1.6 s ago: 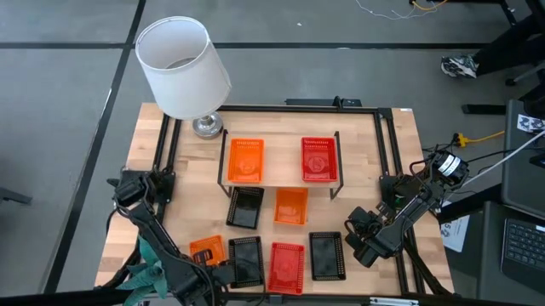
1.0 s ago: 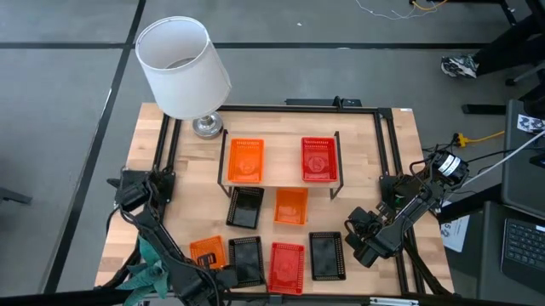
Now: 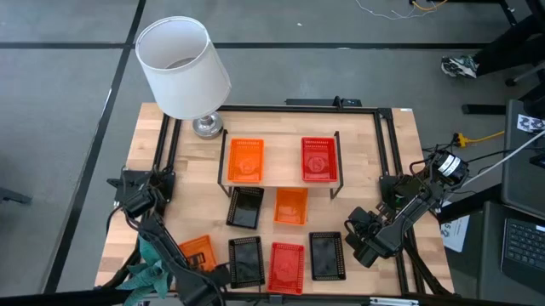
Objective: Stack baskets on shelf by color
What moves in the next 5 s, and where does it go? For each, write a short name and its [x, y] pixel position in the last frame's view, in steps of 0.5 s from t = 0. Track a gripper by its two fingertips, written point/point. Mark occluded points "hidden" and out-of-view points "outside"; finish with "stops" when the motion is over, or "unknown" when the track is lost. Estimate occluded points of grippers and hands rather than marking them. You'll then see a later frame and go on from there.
orange plastic basket: [200, 259] [229, 217] [257, 174] [250, 140] [240, 147] [239, 151] [241, 154] stops
robot's left gripper: [204, 285]/[204, 285] [227, 273]/[227, 273] [262, 202]/[262, 202] [250, 167]/[250, 167] [239, 169]/[239, 169] [242, 174]/[242, 174] [239, 177]/[239, 177] [240, 175]/[240, 179] [242, 169]/[241, 174] [254, 173]/[254, 178] [295, 222]/[294, 227]

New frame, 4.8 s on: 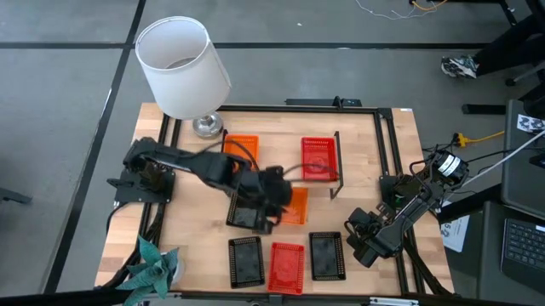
orange plastic basket: [290, 205] [291, 205] [291, 205] [291, 205] [296, 213] [266, 203] [237, 163] [228, 145] [238, 153] stops
robot's left gripper: [290, 207]/[289, 212] [296, 229]/[296, 233] [293, 222]/[293, 226] [290, 224]/[290, 227] [292, 237]/[292, 237] [262, 225]/[262, 225] [245, 175]/[245, 175] [227, 167]/[227, 167] [236, 173]/[236, 173] [236, 172]/[236, 175] [237, 166]/[237, 172]
robot's right gripper: [363, 223]/[366, 220] [368, 236]/[371, 232] stops

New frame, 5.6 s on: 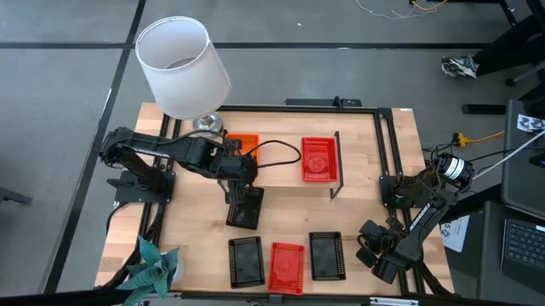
robot's left gripper: [249, 170]/[249, 175] [256, 187]/[257, 194] [233, 223]/[232, 229] [225, 220]/[224, 225] [225, 206]/[224, 209] [218, 199]/[217, 202] [218, 198]/[217, 201] [219, 185]/[219, 188] [219, 184]/[218, 187] [208, 195]/[207, 198] [209, 183]/[208, 186]
robot's right gripper: [369, 239]/[372, 235] [369, 239]/[372, 235] [366, 240]/[369, 236] [364, 241]/[367, 237] [364, 241]/[367, 237] [363, 240]/[366, 236] [354, 250]/[356, 245] [338, 254]/[339, 248] [332, 247]/[333, 241] [333, 249]/[334, 242] [333, 256]/[333, 250]

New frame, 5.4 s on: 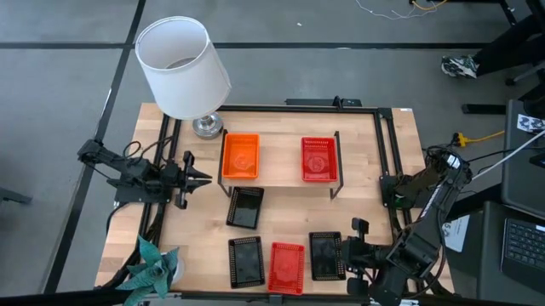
black plastic basket: [327, 256] [327, 256] [327, 256] [327, 253] [328, 250] [327, 249] [328, 248] [329, 247] [326, 245] [297, 218] [281, 176]
robot's left gripper: [211, 177]/[211, 180] [210, 185]/[210, 188] [211, 173]/[210, 176] [211, 172]/[211, 175] [211, 172]/[211, 175] [211, 172]/[211, 175] [211, 172]/[211, 175] [211, 172]/[211, 175] [211, 172]/[211, 175] [212, 167]/[212, 170] [212, 159]/[212, 161]
robot's right gripper: [332, 257]/[333, 250] [336, 287]/[334, 280] [332, 289]/[330, 283] [332, 285]/[331, 279] [331, 281]/[330, 275] [328, 276]/[328, 270] [332, 275]/[331, 270] [334, 270]/[334, 266] [330, 277]/[330, 277] [306, 258]/[306, 258] [286, 197]/[286, 197]

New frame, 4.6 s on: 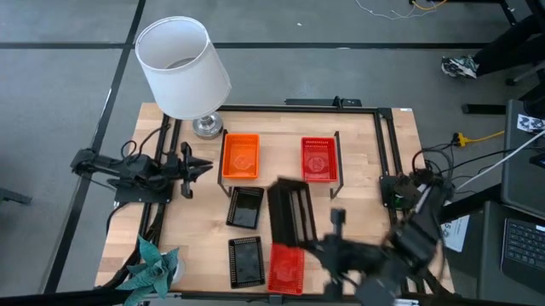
black plastic basket: [291, 212] [278, 167] [278, 155] stops
robot's right gripper: [300, 244]/[300, 244] [284, 194]/[284, 194] [282, 179]/[282, 179] [283, 178]/[283, 178] [283, 175]/[283, 174] [283, 178]/[284, 176] [283, 179]/[284, 177] [282, 183]/[284, 173] [280, 182]/[282, 172] [295, 226]/[295, 215] [264, 270]/[263, 257]

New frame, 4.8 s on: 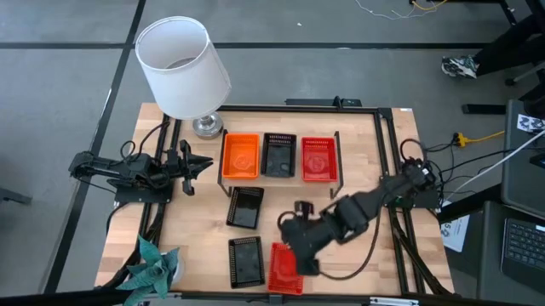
black plastic basket: [245, 207] [245, 207] [245, 207] [245, 207] [245, 207] [248, 207] [252, 221] [263, 225] [276, 192] [279, 170] [281, 153]
robot's right gripper: [288, 249]/[288, 237] [241, 270]/[240, 258] [245, 240]/[247, 229] [245, 232]/[247, 222] [250, 233]/[252, 226] [252, 232]/[252, 232] [255, 235]/[255, 235] [270, 260]/[270, 260] [296, 191]/[297, 191] [292, 175]/[292, 175] [288, 178]/[289, 177]

